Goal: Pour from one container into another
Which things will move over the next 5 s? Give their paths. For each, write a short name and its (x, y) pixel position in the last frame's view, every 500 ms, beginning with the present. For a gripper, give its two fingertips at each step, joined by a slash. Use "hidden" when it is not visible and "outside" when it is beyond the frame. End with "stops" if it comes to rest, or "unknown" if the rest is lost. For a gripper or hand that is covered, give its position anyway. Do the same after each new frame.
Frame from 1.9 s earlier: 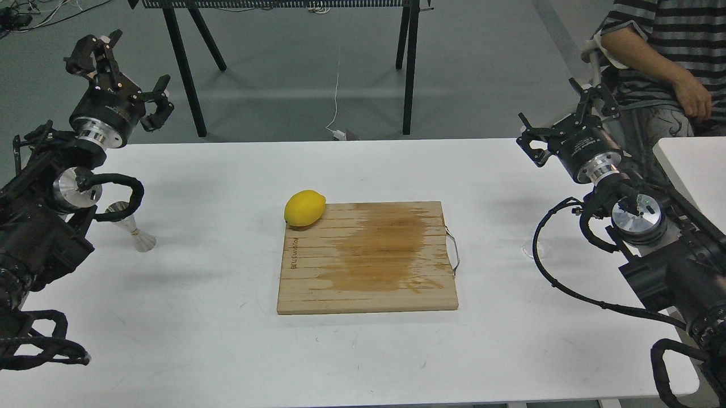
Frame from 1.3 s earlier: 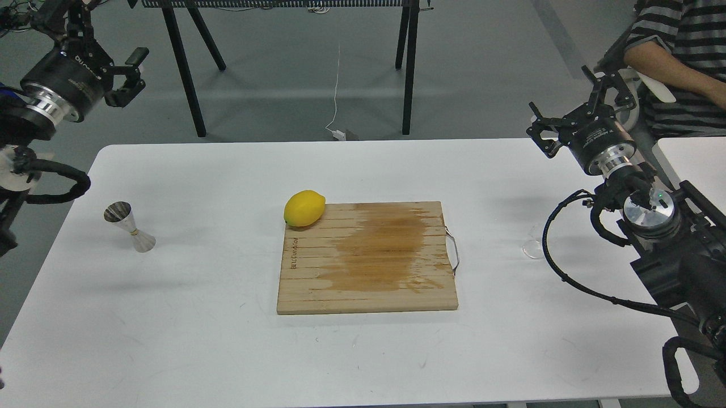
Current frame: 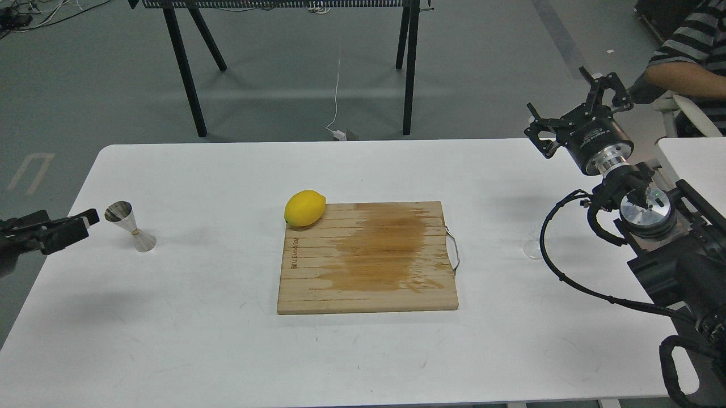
steel jigger: (129, 226) (129, 226) (129, 226) (129, 226) (129, 225) (125, 225) (122, 221) (170, 203) (269, 183) (395, 186) (411, 204)
robot's left gripper: (97, 219)/(51, 219) (147, 239)/(104, 236) (165, 232)/(125, 234) (150, 231)/(108, 236) (147, 226)/(105, 233) (137, 226)/(116, 230) (130, 227)/(129, 227) (123, 151)/(122, 151) (256, 112)/(255, 111) (407, 199)/(407, 199) (453, 222)/(453, 221)
robot's right gripper: (582, 70)/(534, 102) (581, 68)/(533, 101) (580, 67)/(532, 101) (579, 68)/(531, 101) (580, 66)/(532, 100) (585, 64)/(537, 98) (586, 56)/(537, 91) (595, 51)/(546, 87) (611, 49)/(560, 85) (624, 53)/(572, 89) (616, 55)/(567, 93)

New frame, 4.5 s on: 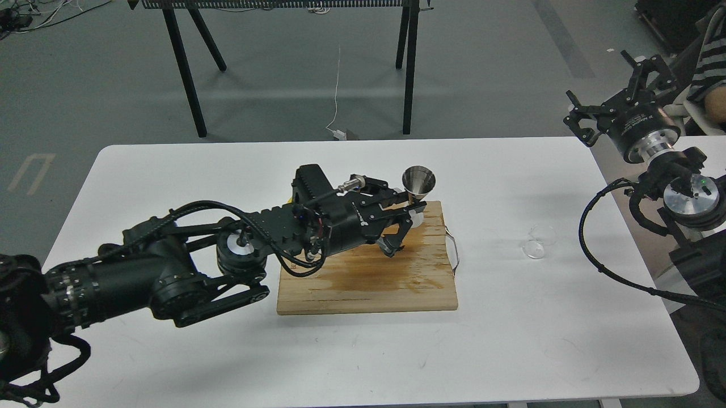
steel jigger: (416, 195) (410, 205) (399, 220) (394, 231) (391, 233) stops
robot's left gripper: (418, 203)/(417, 202) (447, 221)/(446, 220) (402, 228)/(402, 228) (399, 242)/(395, 237) (407, 254)/(384, 223) (413, 257)/(387, 222) (429, 264)/(402, 227) (412, 251)/(385, 215) (389, 244)/(363, 209) (373, 248)/(347, 211) (284, 160)/(245, 136)

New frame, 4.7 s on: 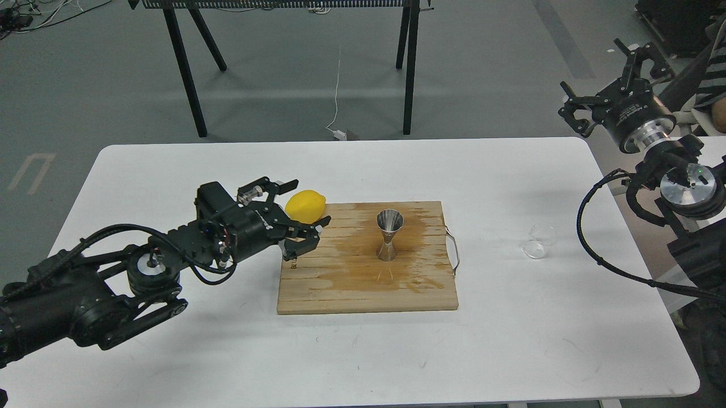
small clear glass beaker: (539, 241) (539, 241) (539, 241) (539, 241) (539, 241) (539, 241) (539, 241) (539, 241) (539, 241) (534, 234) (519, 209)
robot's left gripper: (336, 229)/(308, 193) (234, 85)/(198, 90) (139, 32)/(167, 82) (137, 60)/(168, 106) (127, 55)/(157, 102) (114, 49)/(145, 98) (112, 47)/(144, 95) (110, 45)/(142, 94) (105, 43)/(137, 92) (103, 41)/(136, 90) (94, 39)/(127, 89)
robot's right gripper: (617, 42)/(567, 81) (622, 40)/(571, 78) (640, 37)/(587, 79) (689, 91)/(628, 131) (662, 241)/(604, 253) (608, 242)/(556, 245) (576, 244)/(529, 250) (566, 244)/(524, 250) (553, 242)/(522, 247) (537, 240)/(528, 241) (521, 207)/(513, 209)

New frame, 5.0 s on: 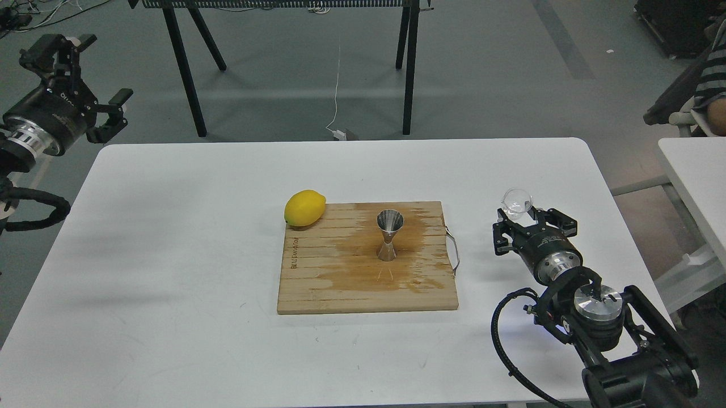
small clear glass beaker: (518, 207) (485, 197) (451, 188) (425, 180) (418, 180) (414, 182) (415, 182) (413, 182) (408, 184) (398, 188) (395, 192)
robot's left gripper: (94, 39)/(127, 89) (93, 39)/(126, 88) (92, 39)/(125, 88) (90, 38)/(123, 88) (85, 35)/(119, 85) (77, 28)/(112, 79) (73, 24)/(109, 76) (69, 21)/(105, 73) (66, 20)/(102, 72) (59, 18)/(97, 71) (57, 17)/(95, 71)
robot's right gripper: (520, 206)/(512, 208) (488, 197)/(480, 202) (438, 172)/(432, 179) (426, 173)/(421, 182) (424, 166)/(421, 175) (414, 167)/(413, 177) (419, 169)/(419, 179) (414, 170)/(415, 180) (408, 173)/(410, 182) (398, 175)/(401, 183) (397, 175)/(401, 183)

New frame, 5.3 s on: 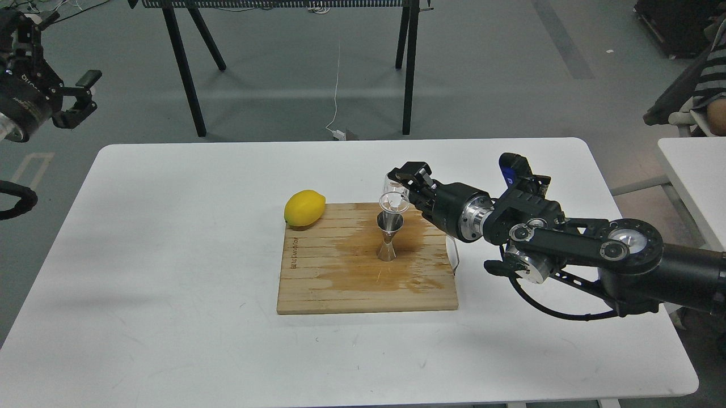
small clear glass beaker: (395, 194) (392, 190) (390, 189) (390, 189) (389, 188) (392, 187) (391, 187) (390, 187) (410, 166) (510, 116) (589, 167)
robot's right gripper: (395, 178)/(400, 185) (391, 175)/(397, 182) (389, 175)/(394, 181) (388, 174)/(394, 180) (387, 172)/(393, 178) (389, 172)/(395, 177) (387, 173)/(393, 178) (386, 172)/(392, 177) (411, 150)/(415, 157) (516, 97)/(509, 108) (611, 165)/(597, 169)

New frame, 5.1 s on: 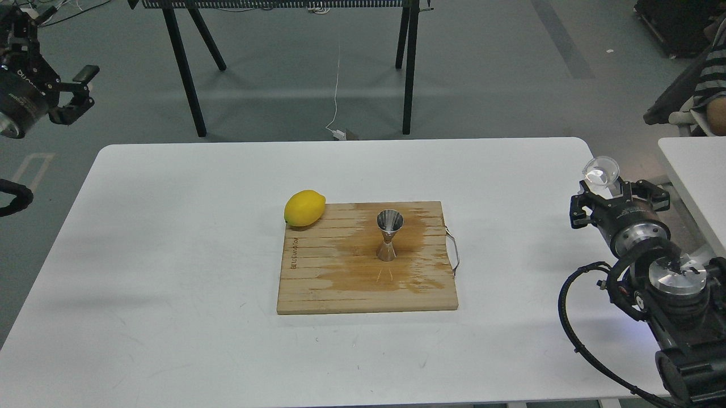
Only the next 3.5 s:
small clear glass beaker: (601, 177) (582, 205) (559, 226) (540, 240) (535, 240) stops
robot's left gripper: (54, 11)/(92, 66) (57, 12)/(95, 66) (58, 13)/(95, 67) (58, 9)/(96, 64) (59, 9)/(96, 64) (58, 6)/(97, 60) (84, 19)/(125, 69) (131, 52)/(172, 94)
robot's right gripper: (607, 178)/(594, 181) (580, 233)/(567, 234) (560, 245)/(542, 245) (551, 245)/(527, 245) (556, 243)/(514, 244) (571, 204)/(522, 210) (612, 76)/(560, 112) (584, 102)/(538, 134)

